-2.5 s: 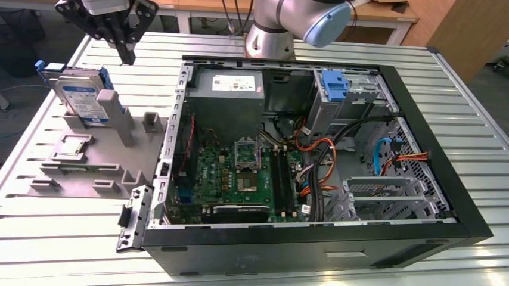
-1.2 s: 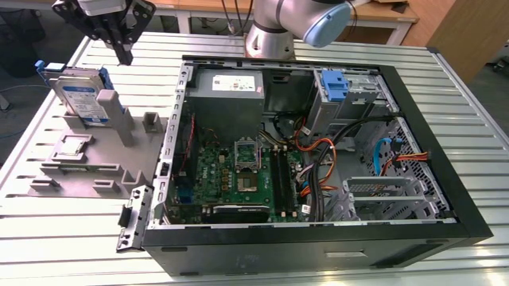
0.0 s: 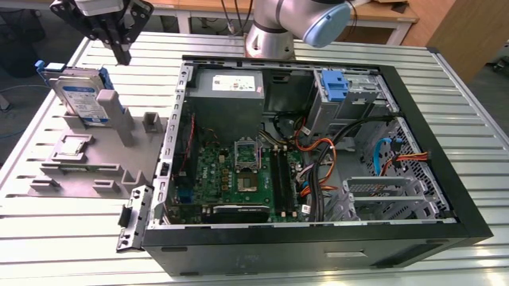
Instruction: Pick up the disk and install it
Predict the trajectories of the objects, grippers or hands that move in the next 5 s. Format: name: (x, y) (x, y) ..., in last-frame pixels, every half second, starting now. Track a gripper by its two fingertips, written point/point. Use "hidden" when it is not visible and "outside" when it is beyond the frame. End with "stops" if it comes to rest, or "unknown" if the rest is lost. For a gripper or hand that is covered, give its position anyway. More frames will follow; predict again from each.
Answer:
gripper: (126, 66)/(125, 66) (125, 65)/(125, 65) (125, 65)/(124, 65) (123, 65)/(123, 65) (121, 65)/(120, 65) (119, 65)/(119, 65) (117, 65)/(117, 65) (116, 65)/(116, 65) stops

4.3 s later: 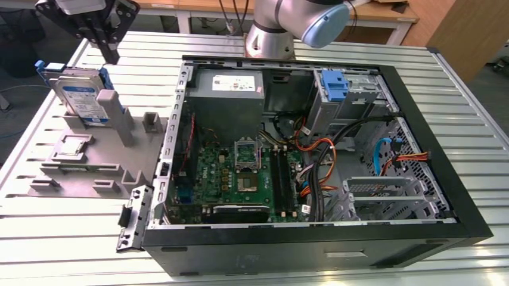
gripper: (114, 65)/(114, 65) (113, 65)/(112, 65) (111, 65)/(111, 65) (110, 66)/(110, 66) (109, 66)/(109, 66) (107, 66)/(107, 66) (106, 66)/(106, 66) stops

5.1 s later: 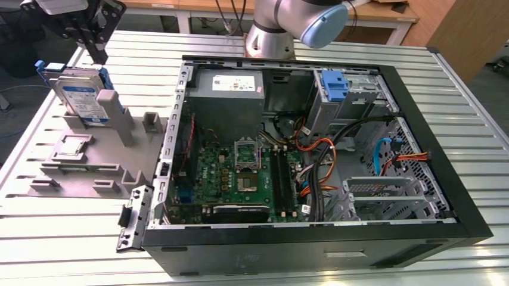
gripper: (102, 66)/(102, 66) (101, 64)/(101, 64) (94, 64)/(94, 64) (91, 62)/(91, 62) (85, 61)/(85, 61) (79, 61)/(79, 61) (72, 60)/(72, 60) (65, 59)/(65, 59) (59, 59)/(59, 59) (54, 58)/(54, 58) (52, 58)/(52, 58)

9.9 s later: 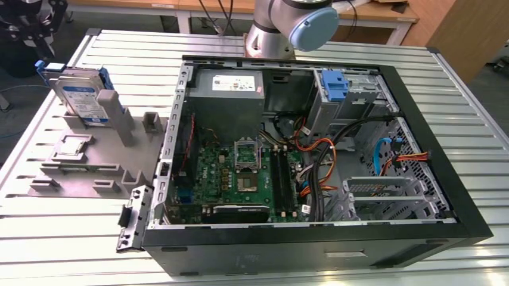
gripper: (50, 61)/(50, 61) (50, 62)/(50, 62) (50, 62)/(50, 62) (48, 62)/(48, 63) (48, 63)/(47, 63) (48, 64)/(48, 64) (50, 64)/(48, 65) (54, 62)/(44, 68) (60, 59)/(39, 73) (60, 61)/(41, 76) (60, 63)/(43, 78)

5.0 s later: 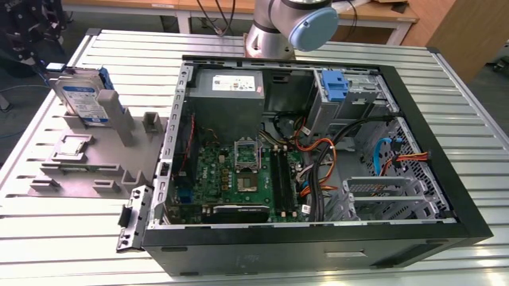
gripper: (60, 63)/(43, 78) (60, 64)/(42, 79) (59, 64)/(43, 79) (59, 65)/(44, 80) (59, 66)/(44, 82) (60, 68)/(46, 84) (61, 71)/(49, 87) (63, 74)/(51, 89) (63, 77)/(53, 90) stops

